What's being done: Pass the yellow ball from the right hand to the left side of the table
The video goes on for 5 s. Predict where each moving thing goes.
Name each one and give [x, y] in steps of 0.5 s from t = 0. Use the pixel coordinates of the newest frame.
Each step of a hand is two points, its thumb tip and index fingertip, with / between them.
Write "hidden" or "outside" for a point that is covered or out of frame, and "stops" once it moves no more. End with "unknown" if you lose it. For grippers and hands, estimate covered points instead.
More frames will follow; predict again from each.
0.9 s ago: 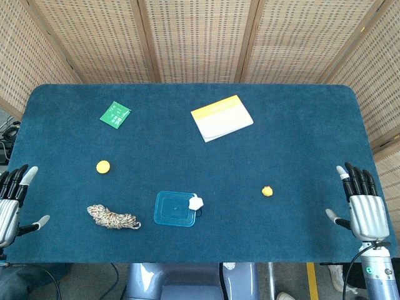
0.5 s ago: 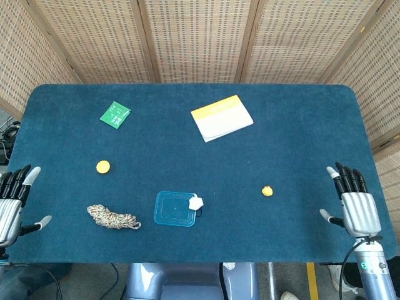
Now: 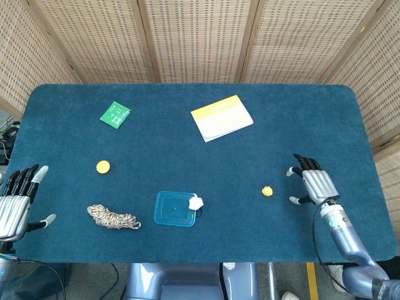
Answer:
small yellow ball: [267, 191] [267, 191] [267, 191] [267, 191] [252, 181] [213, 169] [194, 179] [199, 181] stops
left robot hand: [54, 216]/[46, 167] [56, 215]/[48, 166] [57, 214]/[50, 165] [57, 213]/[51, 164] [57, 212]/[51, 164] [59, 209]/[54, 162] [62, 209]/[57, 162] [62, 209]/[56, 162] [60, 209]/[54, 162] [64, 207]/[60, 159] [120, 181]/[138, 137]
right robot hand: [291, 198]/[288, 174] [277, 199]/[276, 181] [271, 198]/[270, 182] [268, 197]/[268, 185] [253, 186]/[252, 174] [216, 175]/[212, 163] [197, 184]/[193, 172] [203, 185]/[197, 168] [213, 178]/[200, 144] [289, 171]/[286, 130] [316, 204]/[324, 161]

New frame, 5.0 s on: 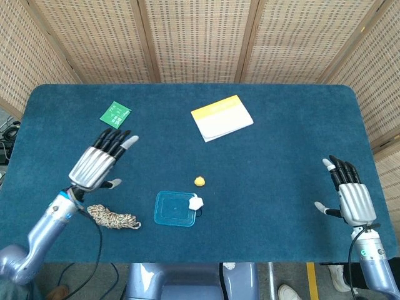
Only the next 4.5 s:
small yellow ball: [199, 181] [199, 181] [199, 181] [199, 181] [198, 180] [142, 162] [105, 161] [98, 166] [102, 166] [103, 166]
left robot hand: [120, 181]/[138, 137] [176, 177]/[194, 159] [194, 183]/[205, 171] [195, 187]/[206, 176] [194, 186]/[204, 175] [139, 168]/[146, 157] [103, 167]/[107, 155] [96, 171]/[100, 159] [99, 173]/[104, 150] [99, 175]/[105, 136]
right robot hand: [316, 204]/[324, 161] [324, 199]/[336, 156] [330, 197]/[344, 155] [333, 196]/[348, 154] [334, 196]/[349, 152] [328, 199]/[341, 156] [323, 201]/[335, 158] stops

